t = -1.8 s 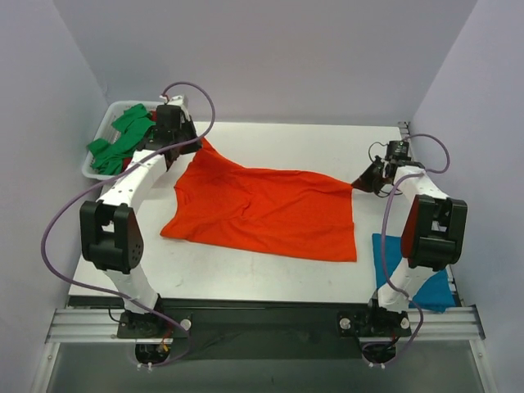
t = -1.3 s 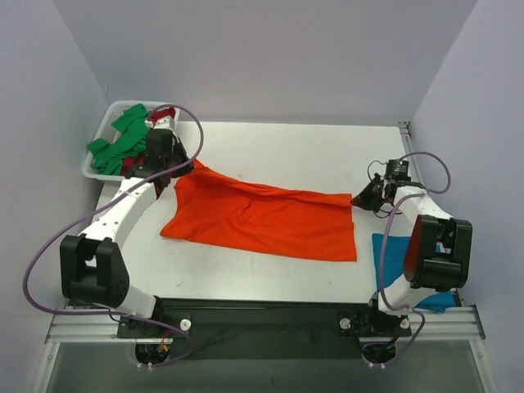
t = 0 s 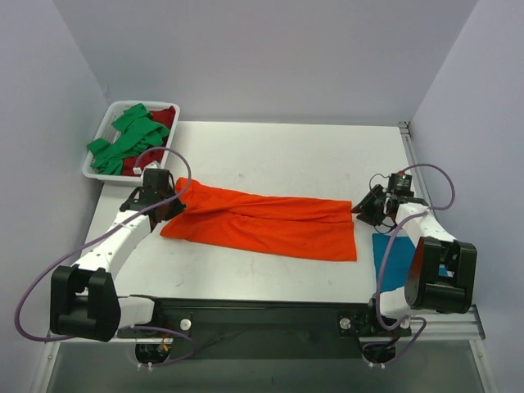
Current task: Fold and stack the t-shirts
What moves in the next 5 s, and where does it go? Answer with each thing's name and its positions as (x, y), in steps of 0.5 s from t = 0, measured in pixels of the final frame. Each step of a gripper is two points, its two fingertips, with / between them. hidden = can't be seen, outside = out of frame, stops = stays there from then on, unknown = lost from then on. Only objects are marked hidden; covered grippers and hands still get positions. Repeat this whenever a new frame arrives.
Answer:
robot's left gripper: (181, 208)/(181, 208) (183, 209)/(183, 209) (184, 210)/(184, 210) (185, 207)/(185, 207) (180, 199)/(180, 199) (183, 214)/(183, 214) (185, 215)/(185, 215) (189, 229)/(189, 229) (182, 222)/(191, 215) (205, 221)/(205, 221) (198, 221)/(198, 221)
robot's right gripper: (353, 210)/(358, 216) (343, 212)/(350, 217) (347, 211)/(356, 216) (350, 210)/(351, 212) (358, 205)/(360, 207) (351, 221)/(358, 226) (345, 201)/(354, 207) (328, 206)/(337, 211) (324, 210)/(333, 214) (315, 205)/(324, 209) (315, 208)/(324, 211)

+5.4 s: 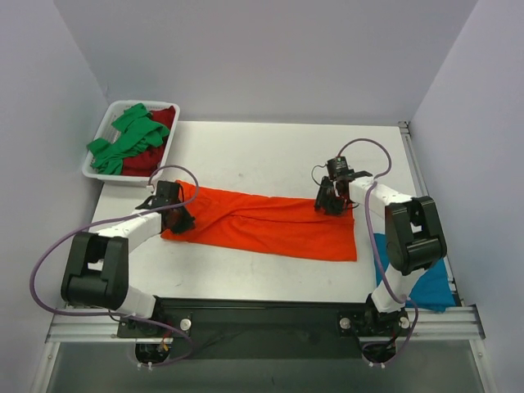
orange t-shirt: (260, 222) (264, 220) (260, 224) (253, 214) stops
robot's left gripper: (193, 225)/(193, 225) (198, 208)/(198, 208) (223, 170)/(223, 170) (241, 151)/(252, 144) (236, 165)/(244, 159) (258, 229)/(260, 229) (276, 263)/(276, 263) (278, 278)/(278, 278) (275, 280)/(278, 281) (251, 226)/(257, 225) (229, 173)/(234, 170)
robot's right gripper: (317, 209)/(326, 212) (319, 222)/(327, 226) (278, 259)/(286, 262) (245, 233)/(255, 236) (293, 223)/(305, 227) (279, 175)/(290, 180) (273, 167)/(281, 171) (274, 168)/(276, 169) (274, 163)/(281, 167) (291, 167)/(307, 176) (268, 219)/(288, 222)

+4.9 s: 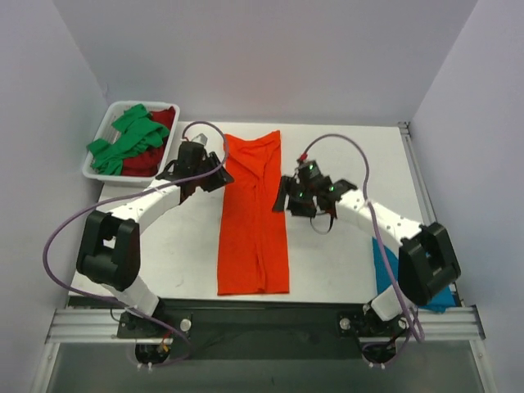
robot's left gripper: (227, 182)/(233, 179) (236, 174)/(240, 172) (234, 173)/(238, 171) (235, 168)/(239, 166) (234, 162)/(242, 158) (228, 167)/(234, 163) (244, 236)/(252, 235) (254, 268)/(260, 269) (256, 286)/(259, 287) (256, 286)/(259, 287) (225, 277)/(234, 276)
robot's right gripper: (275, 208)/(293, 212) (240, 241)/(260, 238) (223, 272)/(242, 264) (221, 283)/(234, 278) (220, 256)/(239, 251) (275, 245)/(293, 247) (279, 270)/(294, 273) (273, 283)/(288, 285) (273, 287)/(284, 289) (284, 289)/(286, 289) (293, 288)/(296, 288)

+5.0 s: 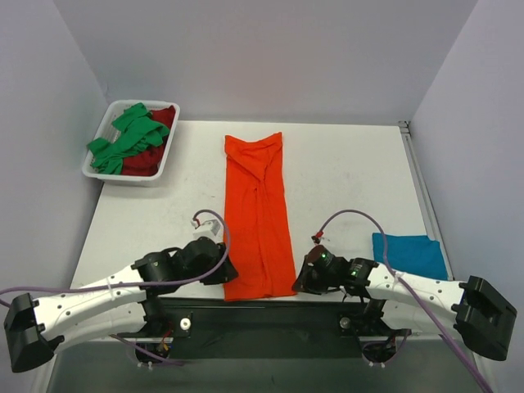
orange t-shirt: (258, 218) (258, 218) (258, 218) (258, 221) (258, 221) (257, 201) (256, 193) (257, 187) stops
robot's left gripper: (228, 275)/(237, 275) (214, 295)/(226, 293) (225, 296)/(237, 293) (232, 299)/(235, 298) (237, 291)/(237, 291) (236, 229)/(236, 229) (234, 193)/(234, 193) (237, 182)/(237, 182) (220, 180)/(231, 171) (249, 184)/(249, 184) (245, 189)/(245, 188)
robot's right gripper: (293, 288)/(295, 288) (295, 289)/(297, 289) (295, 289)/(297, 289) (293, 293)/(295, 294) (288, 287)/(291, 287) (271, 226)/(274, 226) (278, 198)/(280, 199) (281, 188)/(283, 190) (282, 176)/(295, 183) (268, 184)/(276, 187) (276, 185)/(283, 189)

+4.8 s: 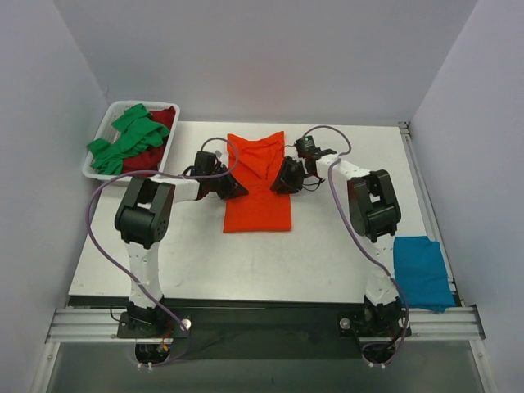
orange t-shirt: (257, 183) (259, 183) (259, 183) (260, 191) (261, 204) (260, 218) (258, 226) (258, 226) (258, 225) (257, 222) (256, 220)
robot's left gripper: (247, 191)/(247, 191) (235, 188)/(241, 182) (219, 233)/(228, 227) (229, 230)/(232, 228) (230, 236)/(230, 236) (225, 273)/(225, 273) (223, 241)/(231, 238) (229, 170)/(235, 168) (231, 172)/(238, 169) (239, 164)/(239, 164) (240, 162)/(246, 160)
robot's right gripper: (272, 189)/(278, 192) (280, 186)/(288, 190) (289, 227)/(300, 231) (290, 226)/(296, 228) (297, 231)/(299, 232) (300, 269)/(304, 270) (301, 216)/(313, 220) (282, 166)/(292, 168) (283, 174)/(293, 176) (280, 180)/(290, 182) (282, 179)/(293, 180)

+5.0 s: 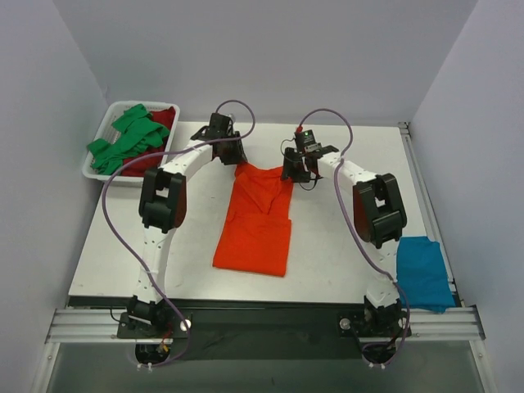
orange t-shirt: (256, 220) (256, 220) (259, 214) (261, 210) (261, 210) (262, 210) (263, 213) (265, 235) (266, 245) (269, 236) (270, 226)
robot's left gripper: (240, 162)/(246, 160) (236, 159)/(249, 156) (232, 154)/(245, 150) (219, 211)/(233, 204) (211, 249)/(225, 244) (216, 253)/(226, 249) (229, 255)/(229, 255) (232, 274)/(232, 274) (225, 290)/(225, 290) (234, 259)/(234, 259) (239, 214)/(239, 214)
robot's right gripper: (283, 178)/(293, 180) (289, 167)/(298, 169) (290, 163)/(293, 164) (292, 163)/(307, 168) (293, 258)/(306, 264) (288, 257)/(297, 264) (291, 260)/(293, 262) (302, 276)/(304, 277) (303, 292)/(305, 293) (310, 258)/(312, 258) (309, 214)/(311, 215)

